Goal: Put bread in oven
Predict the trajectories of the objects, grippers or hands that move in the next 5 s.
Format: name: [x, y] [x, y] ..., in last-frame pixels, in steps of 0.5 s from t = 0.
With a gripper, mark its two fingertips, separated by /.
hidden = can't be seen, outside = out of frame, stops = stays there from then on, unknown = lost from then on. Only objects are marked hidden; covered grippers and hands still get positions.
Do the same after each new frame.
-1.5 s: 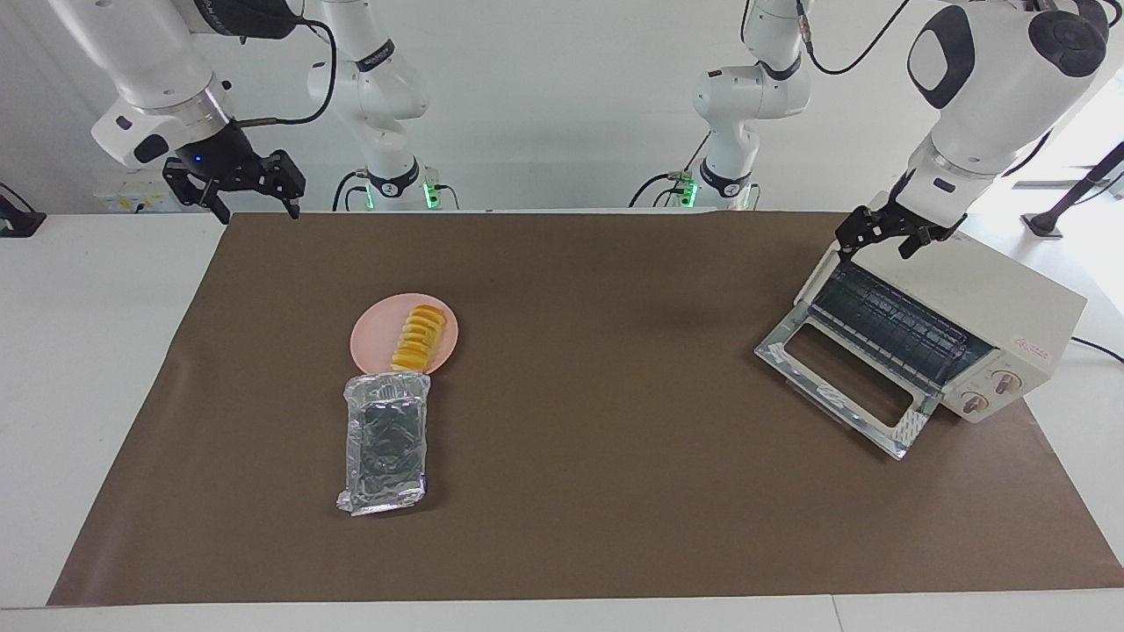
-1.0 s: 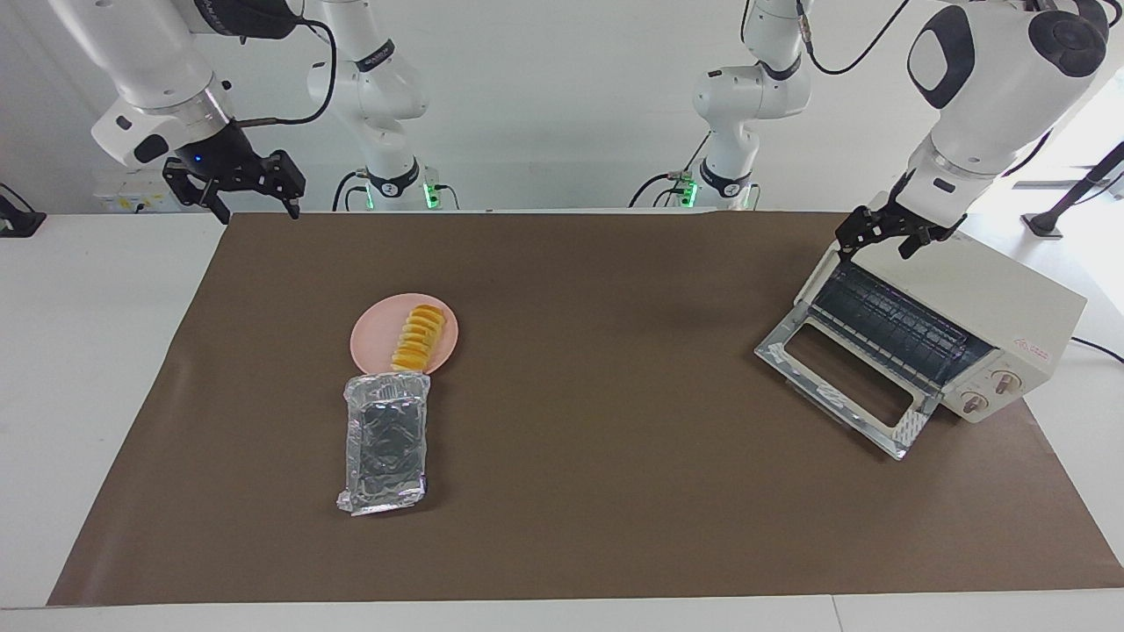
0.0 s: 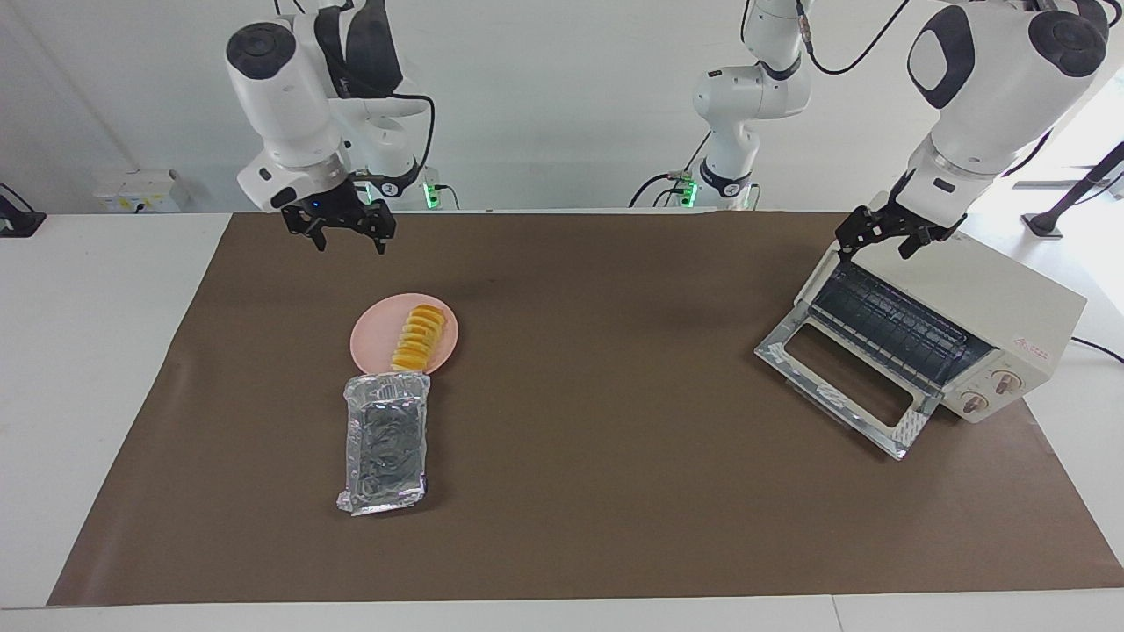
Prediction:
yellow ridged bread: [418, 339] [418, 339] [418, 339] [418, 339] [418, 340] [394, 332] [370, 357] [371, 415] [387, 442] stops
robot's right gripper: [324, 247]/[379, 250] [382, 295]/[428, 302] [391, 332]/[436, 339] [397, 339]/[438, 345] [412, 344]/[423, 346] [390, 333]/[395, 334] [367, 356]/[373, 356] [366, 418]/[372, 417] [378, 444]/[384, 443] [364, 447]/[396, 439] [322, 446]/[378, 433]

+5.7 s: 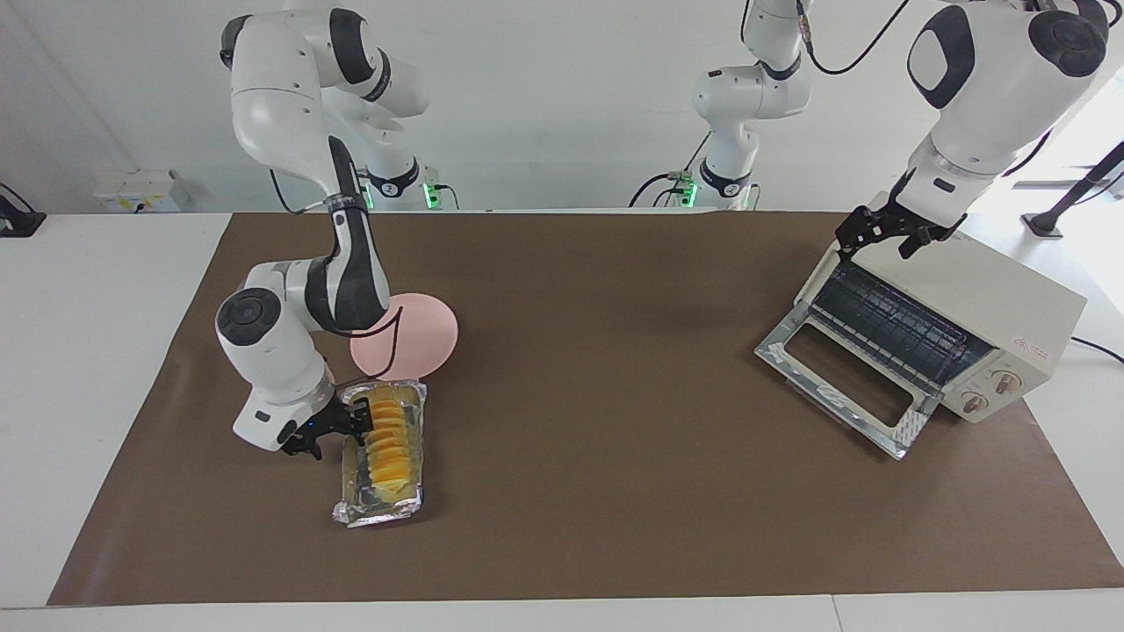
yellow ridged bread: [390, 444] [381, 446] [380, 437] [399, 407] [445, 370] [583, 347] [640, 364] stops
foil tray: [381, 453] [379, 449] [381, 440] [400, 409] [446, 371] [587, 347] [644, 363] stops
robot's left gripper: [847, 258]/[903, 253] [847, 258]/[903, 253] [847, 258]/[903, 253] [847, 258]/[903, 253] [847, 258]/[903, 253] [847, 258]/[903, 253] [847, 258]/[903, 253] [847, 258]/[903, 253] [847, 258]/[903, 253] [838, 262]/[892, 253] [735, 287]/[785, 269]
robot's right gripper: [318, 455]/[359, 442] [341, 450]/[342, 450] [341, 445]/[341, 445] [331, 405]/[333, 405] [402, 367]/[403, 367] [545, 339]/[546, 339] [604, 356]/[605, 356] [606, 360]/[608, 360] [568, 345]/[606, 344] [434, 321]/[491, 319] [315, 315]/[377, 307]

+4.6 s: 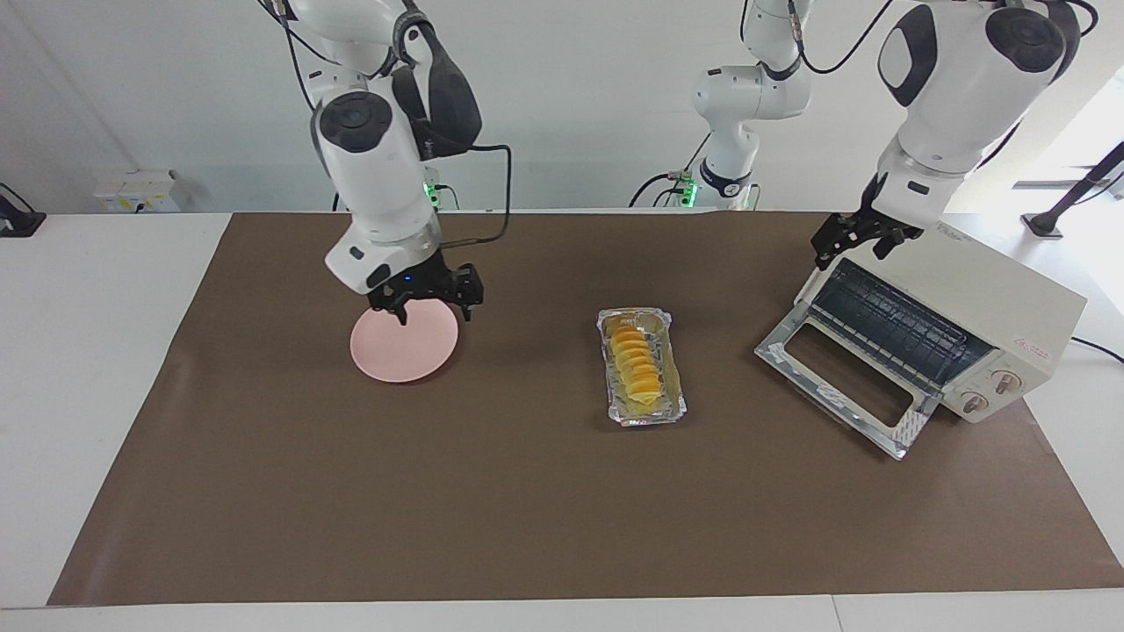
yellow ridged bread: [636, 367] [636, 367] [636, 367] [636, 367] [636, 367] [636, 367] [639, 367] [669, 373] [711, 380] [813, 384] [853, 374]
foil tray: [641, 367] [641, 367] [641, 367] [641, 367] [641, 367] [641, 367] [644, 367] [677, 373] [723, 381] [831, 381] [871, 371]
robot's left gripper: [823, 266]/[877, 255] [708, 302]/[756, 282] [630, 344]/[675, 324] [580, 352]/[624, 336] [571, 360]/[615, 344] [571, 361]/[616, 354] [580, 362]/[611, 358] [602, 364]/[603, 364] [674, 383]/[675, 382] [797, 402]/[798, 401] [842, 394]/[843, 393]
robot's right gripper: [405, 321]/[464, 317] [301, 307]/[364, 298] [266, 265]/[331, 256] [256, 225]/[319, 218] stops

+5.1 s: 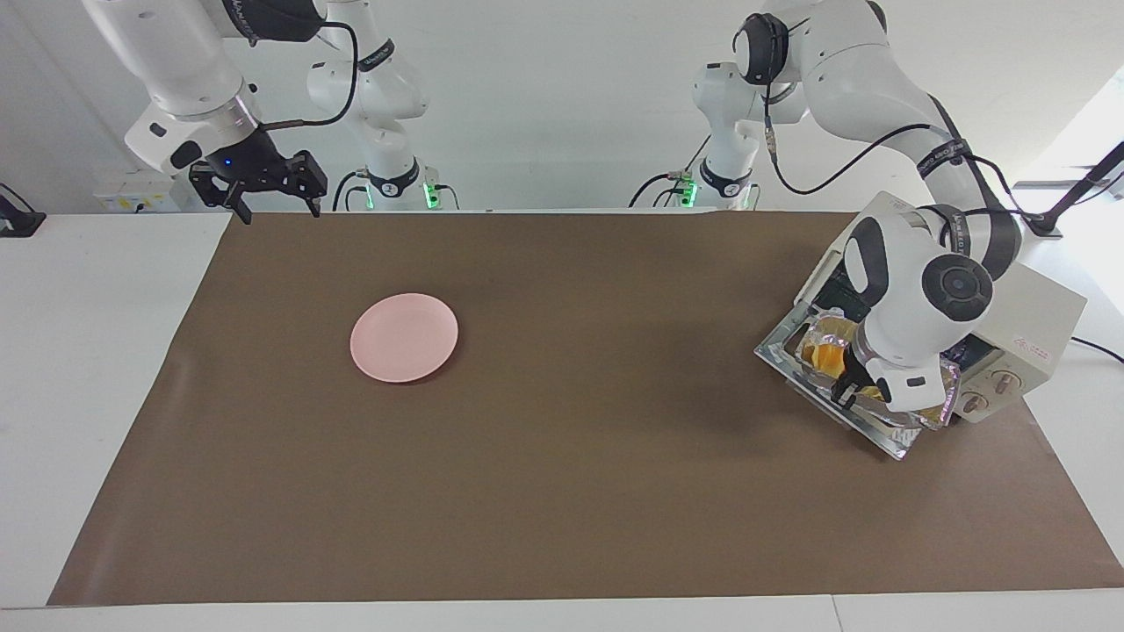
yellow ridged bread: [857, 372] [861, 355] [868, 343] [874, 333] [878, 327] stops
foil tray: [875, 369] [877, 353] [884, 342] [889, 333] [893, 327] stops
robot's left gripper: [841, 391]/[841, 390] [837, 369]/[837, 368] [847, 357]/[847, 357] [850, 346]/[851, 345] [852, 340]/[853, 339] [866, 329]/[867, 328] [864, 328]/[869, 324] [846, 345]/[879, 316] [844, 347]/[880, 317] [868, 347]/[907, 317] [918, 276]/[967, 259]

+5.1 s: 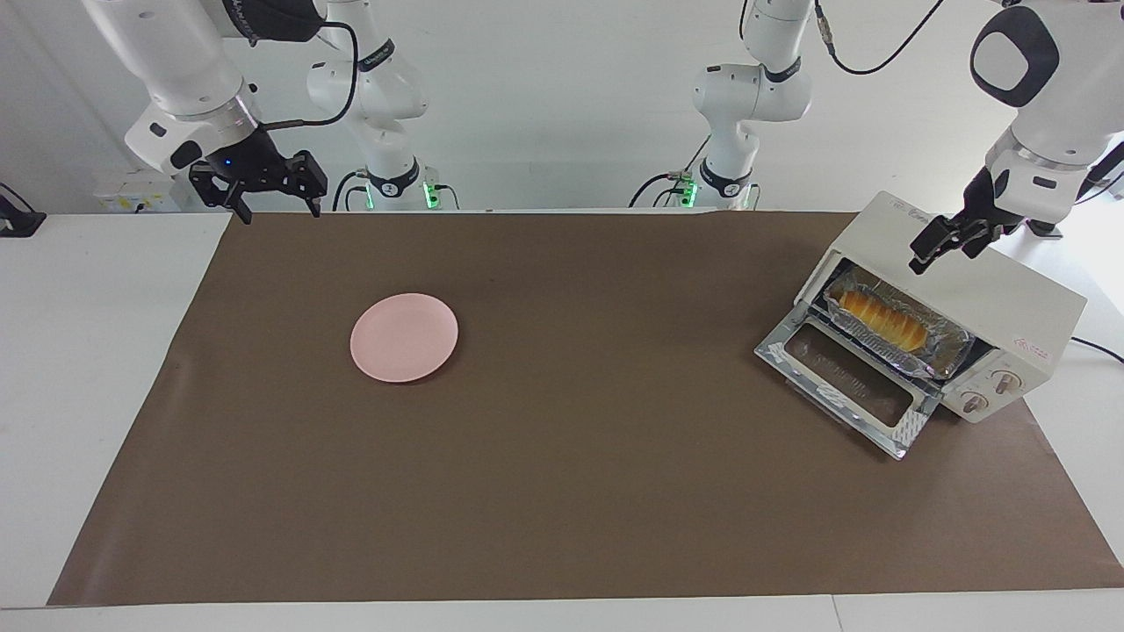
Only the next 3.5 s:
robot's left gripper: [921, 268]/[970, 252] [924, 262]/[973, 248] [924, 263]/[974, 248] [901, 266]/[952, 255] [873, 269]/[927, 260] [854, 265]/[909, 259] [823, 263]/[879, 259] [819, 259]/[877, 259]

